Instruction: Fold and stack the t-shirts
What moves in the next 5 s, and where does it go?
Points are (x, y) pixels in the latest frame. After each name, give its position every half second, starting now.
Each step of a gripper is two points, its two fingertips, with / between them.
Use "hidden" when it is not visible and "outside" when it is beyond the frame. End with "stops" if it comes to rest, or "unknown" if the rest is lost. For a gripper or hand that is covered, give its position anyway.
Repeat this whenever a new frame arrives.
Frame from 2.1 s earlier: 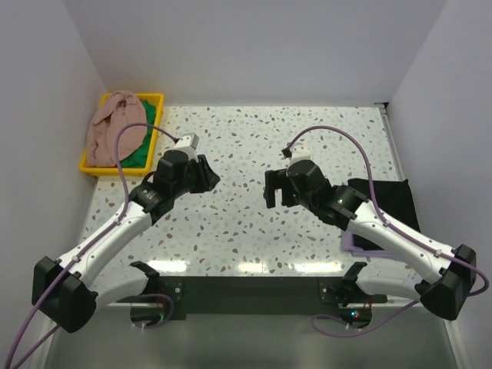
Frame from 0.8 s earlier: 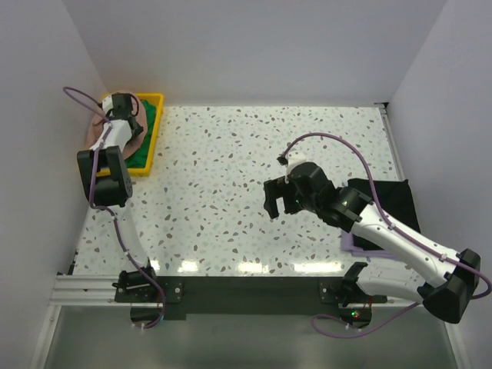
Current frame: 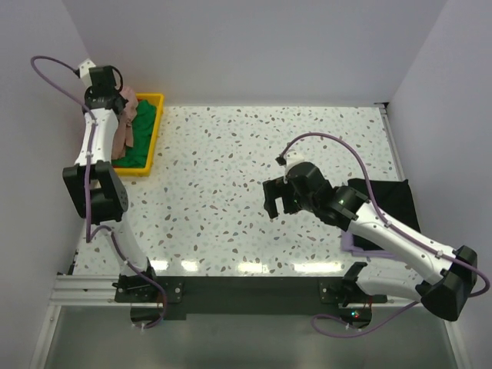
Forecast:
pink printed t-shirt: (118, 123) (144, 108) (205, 136) (213, 118) (215, 141) (233, 177) (244, 187) (247, 186) (261, 188) (282, 195) (286, 197)
robot's left gripper: (115, 105)/(115, 105) (129, 56)/(129, 56) (193, 65)/(193, 65) (212, 83)/(212, 83) (209, 58)/(209, 57) (263, 149)/(277, 147) (185, 155)/(194, 149) (187, 206)/(194, 202) (224, 223)/(224, 223) (274, 250)/(274, 250) (279, 252)/(279, 252)
robot's right gripper: (265, 206)/(290, 196) (264, 201)/(290, 191) (267, 194)/(294, 185) (265, 193)/(292, 186) (264, 193)/(290, 187) (264, 201)/(290, 198) (247, 217)/(265, 218) (247, 213)/(251, 214) (280, 192)/(280, 192) (308, 178)/(323, 184) (306, 219)/(320, 227)

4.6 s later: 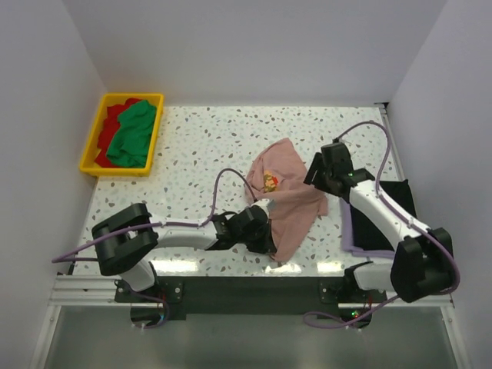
pink printed t-shirt: (286, 197) (286, 197) (285, 196) (288, 178) (291, 156) (291, 146) (289, 135) (277, 109) (263, 145) (256, 177) (254, 178)
robot's left gripper: (276, 251)/(276, 251) (280, 251)/(280, 251) (285, 246)/(285, 246) (278, 211)/(286, 211) (249, 192)/(262, 190) (271, 184)/(284, 183) (281, 178)/(281, 178) (214, 106)/(214, 106) (190, 173)/(201, 165) (193, 159)/(203, 152) (235, 148)/(247, 145)
robot's right gripper: (307, 180)/(323, 187) (303, 225)/(317, 233) (288, 235)/(302, 246) (291, 176)/(291, 176) (287, 84)/(287, 84) (291, 61)/(291, 61) (304, 58)/(304, 58) (345, 36)/(345, 36) (331, 151)/(331, 151) (323, 206)/(323, 206) (322, 203)/(322, 203)

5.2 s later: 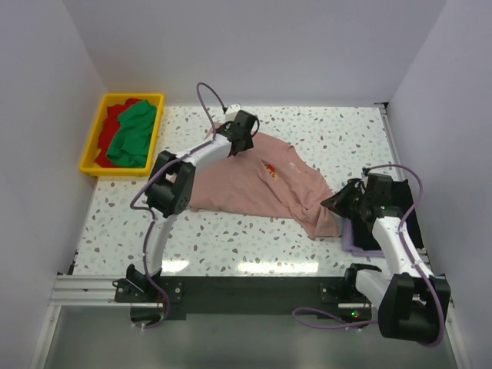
pink printed t-shirt: (254, 178) (254, 178) (254, 178) (254, 178) (254, 178) (254, 177) (251, 174) (240, 166) (251, 169) (262, 107) (258, 78)
robot's left gripper: (234, 146)/(245, 143) (229, 140)/(240, 138) (232, 137)/(236, 137) (229, 136)/(237, 134) (232, 137)/(237, 136) (231, 133)/(231, 133) (195, 119)/(195, 119) (126, 123)/(126, 123) (125, 89)/(125, 89) (157, 12)/(157, 12) (138, 66)/(138, 66)
robot's right gripper: (322, 203)/(322, 203) (321, 202)/(321, 202) (320, 203)/(320, 203) (320, 205)/(320, 205) (320, 205)/(320, 205) (320, 205)/(320, 205) (322, 200)/(322, 200) (354, 146)/(354, 146) (363, 85)/(363, 85) (354, 12)/(354, 12) (341, 83)/(341, 83)

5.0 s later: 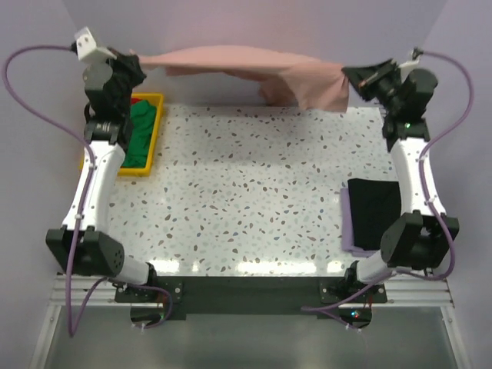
pink printed t-shirt: (258, 73) (257, 152) (255, 160) (255, 160) (255, 160) (254, 160) (251, 161) (250, 161) (251, 163) (253, 170) (255, 173)
robot's left gripper: (135, 55)/(135, 55) (165, 202)/(171, 196) (164, 203)/(171, 195) (171, 211)/(179, 202) (177, 207)/(177, 207) (164, 207)/(164, 207) (156, 206)/(156, 206) (154, 204)/(154, 204) (154, 203)/(154, 203) (151, 204)/(151, 204) (156, 202)/(156, 202)
robot's right gripper: (344, 70)/(344, 70) (315, 191)/(322, 201) (320, 202)/(332, 213) (318, 210)/(331, 220) (319, 212)/(333, 222) (312, 218)/(326, 227) (311, 224)/(325, 232) (312, 236)/(317, 238) (320, 237)/(320, 237) (331, 242)/(331, 242) (324, 235)/(324, 235)

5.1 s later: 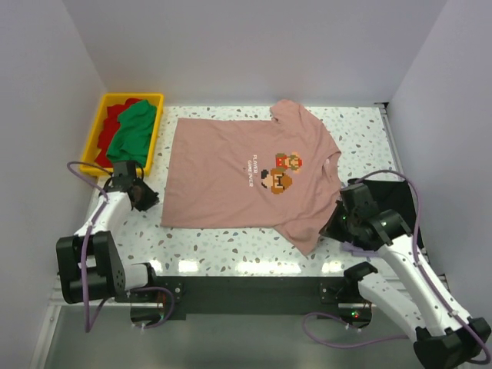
robot's left gripper: (156, 202)/(157, 200) (161, 172)/(168, 168) (171, 136)/(176, 134) (173, 143)/(177, 142) (173, 150)/(178, 148) (173, 151)/(178, 149) (173, 152)/(178, 150) (175, 154)/(179, 152) (177, 152)/(177, 152) (170, 147)/(170, 147) (163, 146)/(163, 146)
robot's right gripper: (322, 232)/(322, 232) (315, 230)/(316, 230) (314, 228)/(314, 228) (313, 227)/(313, 227) (313, 228)/(313, 228) (312, 229)/(312, 229) (312, 230)/(312, 230) (313, 231)/(313, 231) (313, 232)/(313, 232) (314, 234)/(314, 234) (321, 240)/(321, 240)

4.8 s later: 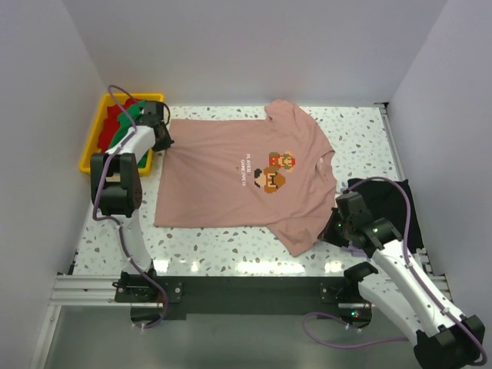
pink printed t-shirt: (249, 174) (247, 174) (246, 174) (246, 174) (245, 173) (246, 172) (244, 166) (243, 160) (244, 157) stops
robot's left gripper: (165, 148)/(165, 148) (155, 152)/(166, 147) (145, 204)/(153, 196) (151, 225)/(158, 217) (154, 218)/(154, 218) (148, 209)/(148, 209) (158, 180)/(158, 180) (159, 167)/(159, 167) stops
robot's right gripper: (319, 237)/(320, 237) (321, 242)/(321, 242) (315, 240)/(315, 240) (313, 238)/(313, 238) (316, 241)/(316, 241) (323, 242)/(323, 242) (307, 202)/(307, 202) (314, 169)/(314, 169) (313, 155)/(313, 155) (308, 140)/(308, 141) (304, 133)/(304, 133)

